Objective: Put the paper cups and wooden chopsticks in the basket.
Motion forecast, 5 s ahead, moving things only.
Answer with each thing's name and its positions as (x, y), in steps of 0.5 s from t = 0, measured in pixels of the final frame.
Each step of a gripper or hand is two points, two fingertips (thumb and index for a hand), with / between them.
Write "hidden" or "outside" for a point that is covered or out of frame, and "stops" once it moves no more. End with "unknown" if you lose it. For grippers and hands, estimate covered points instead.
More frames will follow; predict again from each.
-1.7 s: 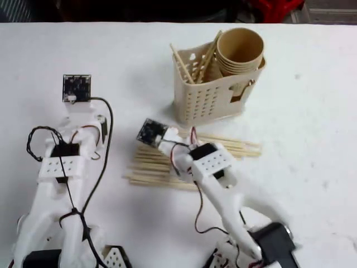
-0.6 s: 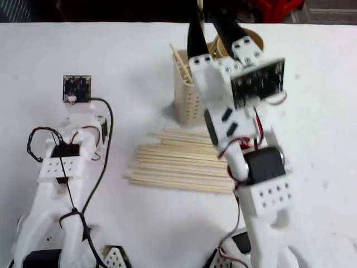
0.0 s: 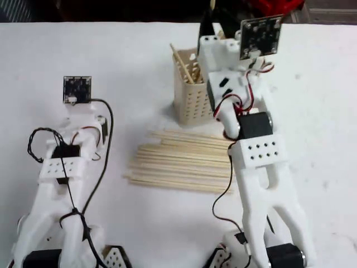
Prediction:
beige perforated basket: (215, 84) (205, 98) (194, 112) (191, 107) (194, 96) (196, 77) (195, 64) (196, 58) (196, 57) (196, 51) (196, 30)
stack of brown paper cups: (239, 58) (222, 85) (204, 112) (207, 119) (221, 100) (224, 69) (221, 49) (219, 37) (219, 35) (219, 28) (215, 6)
few wooden chopsticks: (196, 74) (180, 91) (165, 107) (161, 119) (167, 107) (173, 81) (175, 62) (176, 47) (175, 47) (175, 45) hidden
right gripper: (208, 10)/(216, 10) (195, 63)/(202, 61) (182, 116)/(188, 111) (186, 135)/(191, 130) (197, 115)/(203, 110) (202, 74)/(208, 70) (206, 53)/(212, 48) (213, 45)/(219, 41) (244, 41)/(251, 40) (238, 41)/(245, 40) (225, 56)/(232, 55)

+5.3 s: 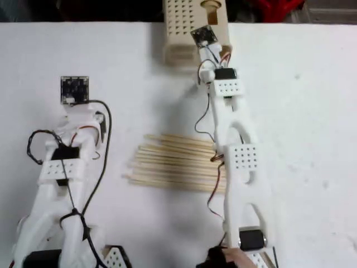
left gripper: (93, 133)/(86, 133) (93, 133)/(86, 133) (94, 133)/(87, 133) (97, 132)/(90, 132) (105, 152)/(98, 151) (102, 157)/(95, 156) (96, 156)/(89, 157) (93, 156)/(86, 157) stops
right gripper: (205, 84)/(211, 82) (214, 84)/(220, 82) (246, 66)/(253, 66) (258, 109)/(265, 108) (246, 186)/(253, 184) (244, 193)/(250, 190) stops

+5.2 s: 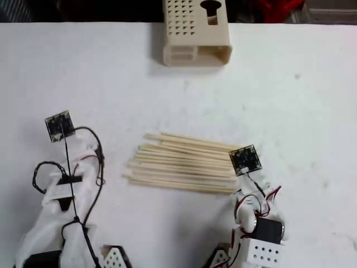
beige perforated basket: (197, 27) (198, 32) (200, 39) (209, 49) (214, 54) stops

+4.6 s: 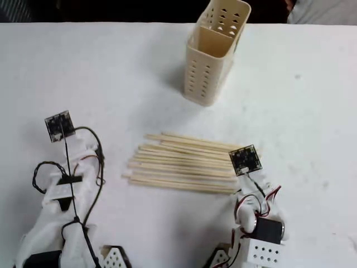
beige perforated basket: (214, 54) (214, 54) (214, 54) (214, 54) (214, 54) (214, 54) (207, 71) (203, 84) stops
stack of brown paper cups: hidden hidden hidden hidden hidden (226, 17) (229, 37) (226, 59) stops
few wooden chopsticks: hidden hidden hidden hidden hidden hidden (203, 73) (180, 87) stops
hand on the right: outside outside outside outside outside outside (215, 31)/(203, 68) (233, 15)/(271, 22) outside outside outside
hand on the left: outside outside outside outside outside (230, 2)/(191, 13) (238, 23)/(210, 25) outside outside outside outside

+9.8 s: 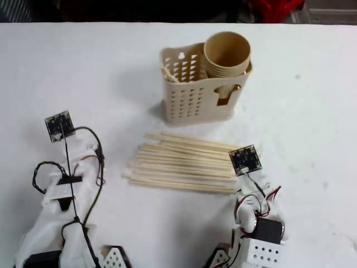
left gripper: (92, 156)/(85, 157) (92, 156)/(85, 157) (92, 156)/(85, 157) (87, 154)/(80, 155) (73, 149)/(66, 150) (60, 143)/(53, 145) (71, 114)/(64, 113) (93, 159)/(86, 156) (94, 164)/(87, 162) stops
right gripper: (243, 194)/(250, 192) (243, 194)/(249, 192) (242, 194)/(249, 192) (237, 188)/(243, 185) (225, 174)/(232, 170) (214, 160)/(220, 155) (201, 157)/(207, 147) (200, 158)/(206, 146) (197, 159)/(202, 148) (201, 155)/(203, 149) (210, 159)/(213, 154)

